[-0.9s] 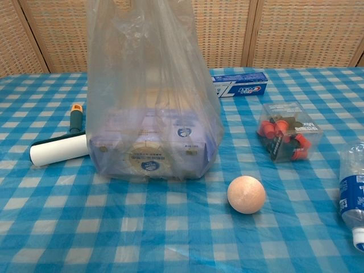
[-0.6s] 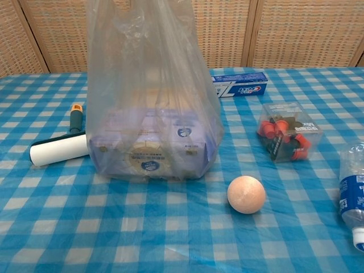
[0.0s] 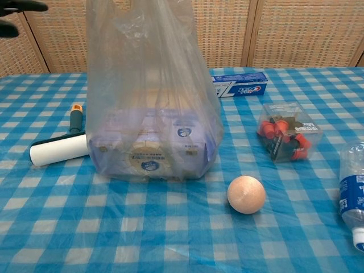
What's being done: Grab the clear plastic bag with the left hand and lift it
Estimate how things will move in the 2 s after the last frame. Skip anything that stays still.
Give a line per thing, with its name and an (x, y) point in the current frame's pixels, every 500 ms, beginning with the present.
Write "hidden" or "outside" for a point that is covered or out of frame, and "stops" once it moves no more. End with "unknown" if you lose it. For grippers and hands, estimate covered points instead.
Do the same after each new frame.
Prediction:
clear plastic bag with tissue packs: (150, 94) (151, 95) (157, 97) (158, 96) (149, 72)

